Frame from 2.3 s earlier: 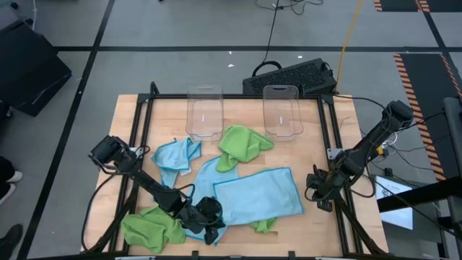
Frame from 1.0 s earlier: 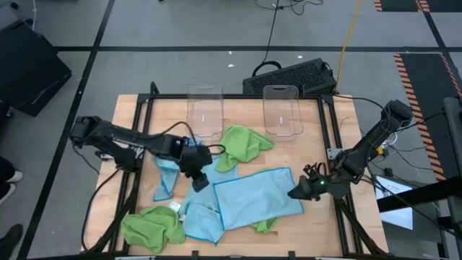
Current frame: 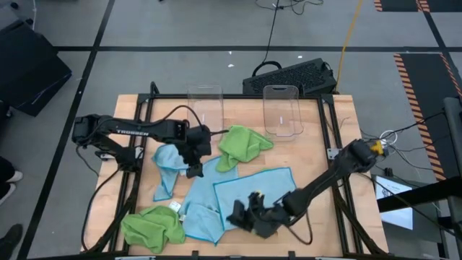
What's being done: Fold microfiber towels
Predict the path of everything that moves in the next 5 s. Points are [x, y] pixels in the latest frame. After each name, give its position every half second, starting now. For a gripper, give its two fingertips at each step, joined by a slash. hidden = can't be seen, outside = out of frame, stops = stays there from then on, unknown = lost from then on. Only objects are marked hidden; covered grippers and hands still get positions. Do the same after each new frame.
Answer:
robot's left gripper: [201, 171]/[202, 177] [200, 175]/[201, 181] [200, 175]/[200, 182] [201, 175]/[202, 181] [200, 174]/[201, 181] [200, 181]/[203, 188] [196, 189]/[200, 196] [196, 191]/[200, 197] [196, 190]/[200, 197] [197, 192]/[200, 199] [209, 211]/[206, 223]
robot's right gripper: [226, 220]/[230, 223] [222, 233]/[226, 236] [227, 230]/[232, 232] [223, 223]/[228, 226] [232, 232]/[237, 232] [233, 222]/[234, 212] [239, 234]/[236, 221] [237, 229]/[234, 220] [235, 227]/[233, 221] stops

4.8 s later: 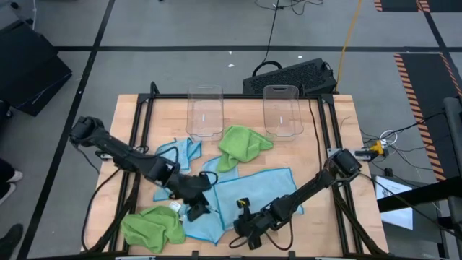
robot's left gripper: [208, 206]/[209, 214] [214, 205]/[210, 224] [224, 207]/[220, 222] [223, 206]/[223, 216] [220, 213]/[220, 214] [220, 214]/[220, 214] [223, 214]/[223, 214] [223, 214]/[223, 214] [223, 214]/[223, 214] [224, 212]/[224, 212] [209, 203]/[208, 212]
robot's right gripper: [235, 226]/[235, 226] [232, 219]/[232, 219] [229, 211]/[229, 211] [231, 212]/[231, 212] [231, 212]/[231, 212] [232, 217]/[233, 213] [223, 216]/[225, 207] [222, 215]/[222, 210] [225, 215]/[225, 210] [225, 213]/[225, 213] [227, 214]/[227, 214]

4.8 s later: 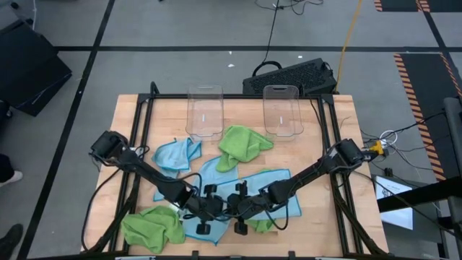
light blue microfiber towel: [258, 196] [259, 194] [259, 193] [260, 191] [261, 190] [261, 188] [261, 188] [260, 187] [256, 184] [247, 177] [226, 153]
robot's left gripper: [220, 213]/[220, 216] [206, 190]/[204, 206] [220, 186]/[218, 202] [229, 188]/[226, 203] [228, 190]/[226, 204] [229, 190]/[229, 200] [225, 189]/[226, 198] [220, 187]/[222, 195] [221, 190]/[222, 191] [210, 172]/[210, 172] [192, 140]/[192, 140]
robot's right gripper: [225, 213]/[225, 213] [232, 213]/[232, 213] [239, 202]/[239, 202] [239, 191]/[239, 191] [237, 183]/[237, 183] [236, 180]/[236, 180] [235, 172]/[235, 172] [236, 170]/[236, 170] [236, 171]/[236, 171] [241, 164]/[241, 164] [230, 135]/[230, 135]

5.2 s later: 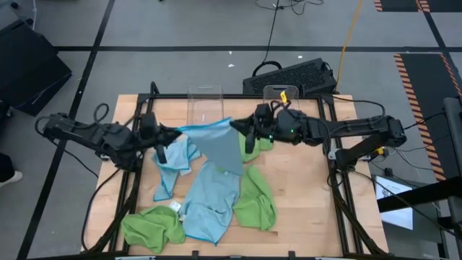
light blue microfiber towel: [218, 144] [220, 160] [222, 177] [226, 190] [234, 200] [236, 204] [238, 206] stops
robot's left gripper: [186, 131]/[186, 131] [185, 148]/[185, 148] [189, 177]/[189, 177] [191, 198]/[191, 198] [197, 209]/[197, 209] [203, 216]/[202, 216] [204, 213]/[204, 213] [206, 214]/[206, 214] [208, 209]/[208, 209] [212, 197]/[212, 197] [214, 188]/[214, 188]
robot's right gripper: [230, 123]/[230, 123] [229, 136]/[229, 136] [236, 172]/[236, 172] [247, 200]/[247, 200] [252, 215]/[252, 215] [258, 222]/[258, 222] [258, 220]/[258, 220] [259, 219]/[259, 219] [256, 205]/[256, 205] [256, 197]/[256, 197] [258, 192]/[258, 192]

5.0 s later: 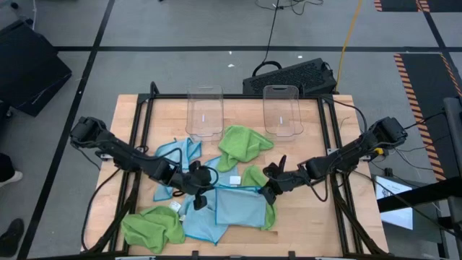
robot's left gripper: [214, 188]/[214, 188] [214, 182]/[215, 185] [212, 181]/[216, 190] [212, 187]/[214, 193] [217, 181]/[219, 186] [217, 181]/[221, 188] [226, 192]/[231, 199] [231, 190]/[235, 201] [232, 185]/[234, 196] [231, 184]/[232, 188] [228, 179]/[230, 184]
robot's right gripper: [258, 192]/[258, 192] [257, 191]/[258, 190] [263, 186]/[265, 184] [264, 175]/[266, 174] [258, 172]/[260, 171] [259, 180]/[260, 177] [265, 193]/[264, 189] [261, 187]/[261, 184] [262, 195]/[262, 195] [247, 201]/[247, 201] [240, 199]/[240, 199]

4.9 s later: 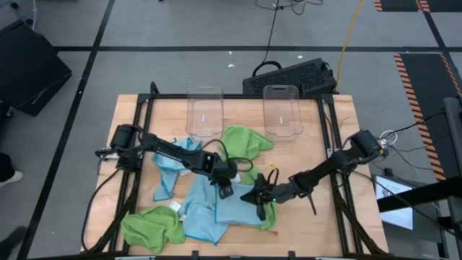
robot's left gripper: [227, 179]/[229, 185] [233, 195]/[234, 201] [235, 216]/[236, 222] [240, 204]/[242, 209] [233, 203]/[234, 209] [232, 200]/[233, 206] [224, 212]/[229, 214] [217, 227]/[224, 224] [214, 230]/[225, 226] [221, 227]/[232, 222] [222, 222]/[229, 220]
robot's right gripper: [240, 198]/[240, 198] [238, 195]/[238, 195] [241, 196]/[241, 196] [240, 200]/[240, 200] [247, 201]/[247, 201] [250, 200]/[250, 200] [265, 181]/[265, 181] [280, 183]/[280, 183] [286, 187]/[286, 187] [286, 187]/[286, 187] [282, 182]/[282, 182]

